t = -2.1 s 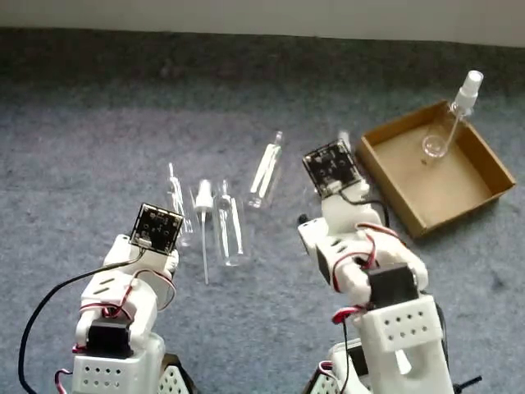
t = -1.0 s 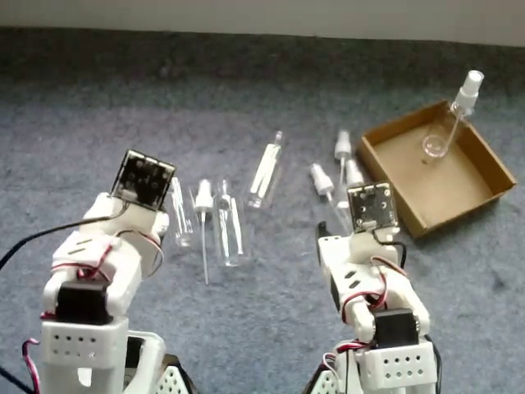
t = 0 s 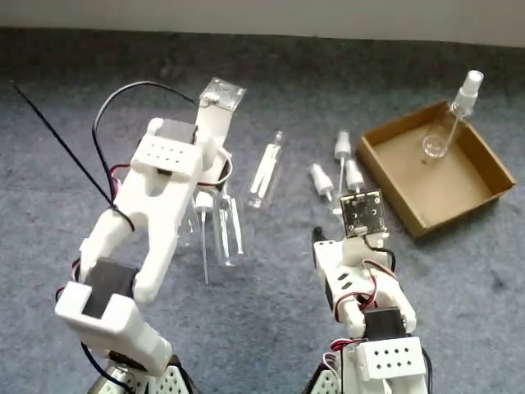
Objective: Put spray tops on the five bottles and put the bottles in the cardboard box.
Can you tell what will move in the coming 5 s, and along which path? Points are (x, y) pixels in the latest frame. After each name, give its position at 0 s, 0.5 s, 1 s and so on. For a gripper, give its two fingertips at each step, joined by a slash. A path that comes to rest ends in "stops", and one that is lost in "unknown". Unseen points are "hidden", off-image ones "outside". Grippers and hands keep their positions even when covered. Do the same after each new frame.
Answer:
white spray top with tube: (204, 223) (204, 224) (202, 227) (202, 227) (203, 227) (211, 225) (212, 197) (208, 153) (214, 104) (222, 108) (233, 118)
clear plastic bottle: (343, 224) (343, 224) (343, 224) (343, 224) (343, 224) (343, 224) (326, 223) (297, 221) (298, 187) (309, 183) (318, 186)
clear plastic bottle: (229, 225) (231, 226) (235, 226) (239, 227) stops
clear plastic bottle: (267, 172) (269, 172) (272, 172) (276, 172) stops
clear plastic bottle: (180, 208) (179, 208) (176, 209) (169, 209) (171, 208) (178, 206) (186, 204) (192, 203) stops
left gripper: (189, 190)/(210, 195) (194, 191)/(217, 197) (190, 198)/(213, 206) (189, 205)/(215, 216) (197, 207)/(217, 215) (211, 204)/(227, 211) (213, 178)/(230, 183) (205, 138)/(224, 143) (200, 90)/(231, 100) (204, 97)/(238, 110) (213, 111)/(248, 125)
right gripper: (317, 227)/(361, 220) (317, 227)/(361, 220) (317, 227)/(361, 220) (317, 227)/(361, 220) (317, 227)/(361, 220) (317, 227)/(361, 220) (302, 227)/(344, 217) (276, 227)/(316, 211) (273, 187)/(316, 171) (281, 177)/(330, 161) (288, 176)/(343, 159)

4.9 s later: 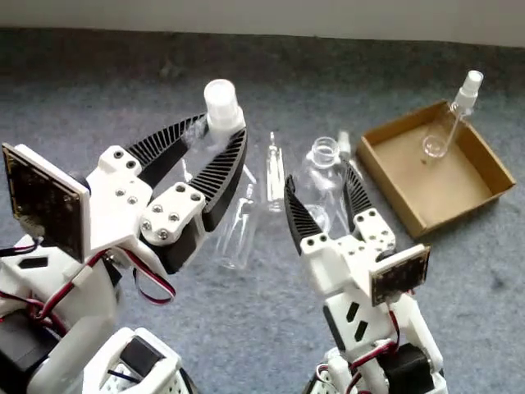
white spray top with tube: (229, 121) (249, 109) (269, 97) (273, 67) (307, 96) (306, 102) (307, 107) (307, 121) (302, 153) (299, 163) (300, 167)
clear plastic bottle: (320, 185) (312, 186) (304, 186) (299, 186) (299, 191) (299, 192) stops
left gripper: (209, 114)/(244, 128) (231, 101)/(264, 114) (252, 87)/(284, 100) (255, 57)/(290, 70) (293, 82)/(324, 101) (292, 87)/(323, 106) (294, 93)/(323, 111) (294, 107)/(322, 124) (290, 142)/(315, 156) (286, 150)/(312, 164) (284, 153)/(311, 167)
right gripper: (290, 176)/(345, 159) (284, 176)/(335, 160) (278, 177)/(326, 160) (274, 177)/(320, 160) (273, 182)/(317, 166) stops

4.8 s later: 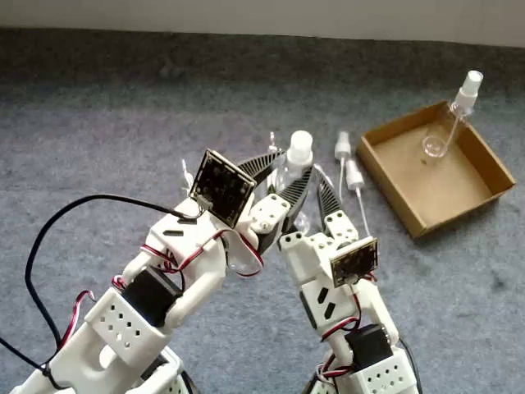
white spray top with tube: (299, 167) (300, 166) (300, 166) (300, 166) (299, 168) (323, 167) (384, 158) (423, 145) (436, 131) (450, 117) (449, 108)
clear plastic bottle: (299, 195) (299, 195) (299, 195) (298, 196) (298, 197) (320, 199) (375, 189) (409, 174) (422, 160) (435, 146) (434, 137)
left gripper: (285, 151)/(312, 166) (284, 155)/(310, 170) (283, 159)/(308, 173) (269, 164)/(292, 176) (203, 169)/(219, 175) (165, 184)/(178, 186) (165, 201)/(177, 204) (172, 214)/(183, 217) (174, 225)/(186, 228) (177, 235)/(189, 239) (179, 233)/(191, 237)
right gripper: (271, 185)/(315, 166) (271, 185)/(315, 166) (271, 185)/(315, 166) (271, 186)/(315, 166) (271, 187)/(314, 169) (294, 186)/(338, 172) (349, 169)/(398, 167) (384, 152)/(434, 155) (398, 140)/(446, 144) (412, 129)/(458, 133) (413, 119)/(458, 123)

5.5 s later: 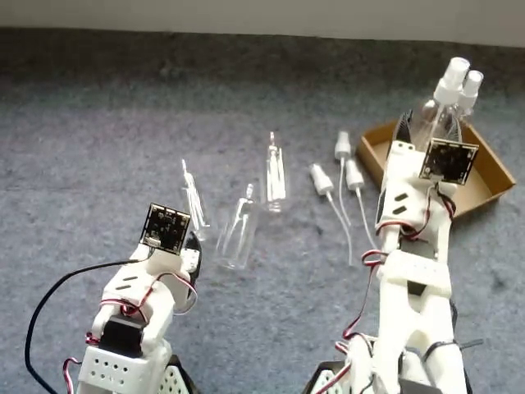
white spray top with tube: (444, 100) (392, 113) (340, 126) (289, 139) (292, 151) (293, 156) (293, 156) (289, 155) (279, 154) (273, 153) (277, 160)
clear plastic bottle: (430, 130) (378, 148) (325, 166) (273, 183) (276, 191) (277, 195) (277, 195) (278, 196) stops
left gripper: (180, 228)/(192, 231) (208, 233)/(220, 240) (236, 239)/(248, 249) (264, 244)/(276, 258) (257, 239)/(272, 253) (253, 228)/(265, 244) (250, 213)/(258, 231) (255, 215)/(263, 235) (274, 243)/(286, 265) (283, 258)/(298, 280) (276, 247)/(291, 266)
right gripper: (409, 110)/(454, 113) (357, 128)/(405, 128) (304, 146)/(355, 142) (252, 164)/(306, 157) (254, 174)/(308, 166) (255, 178)/(309, 170) (256, 178)/(310, 170) (255, 179)/(307, 169) (252, 183)/(299, 168) stops

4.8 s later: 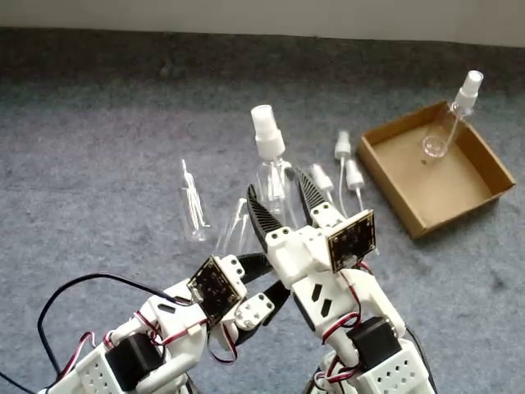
white spray top with tube: (273, 153) (283, 172) (287, 182) (309, 185) (390, 168) (437, 151) (441, 126) (431, 114) (426, 110) (424, 109) (422, 109)
clear plastic bottle: (281, 199) (277, 199) (275, 197) (291, 185) (375, 169) (421, 159) (424, 143) (417, 135) (414, 132) stops
left gripper: (280, 256)/(295, 276) (270, 233)/(284, 252) (265, 220)/(277, 240) (259, 211)/(269, 228) (256, 206)/(265, 213) (254, 213)/(263, 219) (250, 223)/(260, 229) stops
right gripper: (251, 185)/(294, 167) (252, 183)/(300, 168) (252, 182)/(299, 167) (270, 175)/(311, 159) (354, 153)/(406, 155) (401, 138)/(450, 147) (407, 125)/(450, 135) (402, 118)/(443, 127) (399, 115)/(439, 122) (397, 114)/(437, 121) (396, 113)/(435, 119)

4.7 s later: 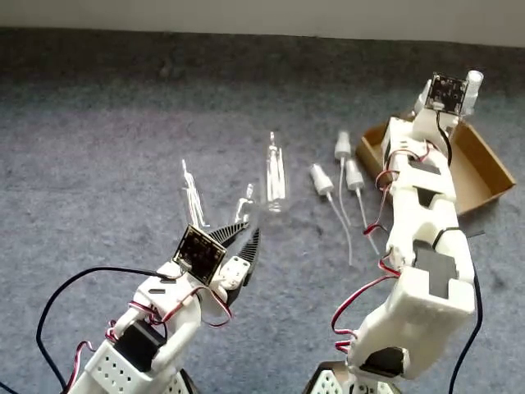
left gripper: (249, 222)/(259, 228) (249, 222)/(259, 228) (249, 222)/(259, 228) (249, 222)/(259, 228) (249, 222)/(259, 228) (249, 222)/(259, 228) (249, 222)/(259, 228) (249, 222)/(259, 228) (249, 222)/(259, 228) (242, 219)/(253, 224) (201, 209)/(212, 212)
right gripper: (396, 114)/(436, 120) (396, 112)/(435, 118) (395, 111)/(434, 117) (394, 112)/(434, 118) (394, 114)/(436, 121) (393, 120)/(440, 128) (392, 131)/(445, 140) (394, 134)/(448, 143) (397, 134)/(449, 143) (396, 150)/(446, 158) (370, 163)/(419, 165)

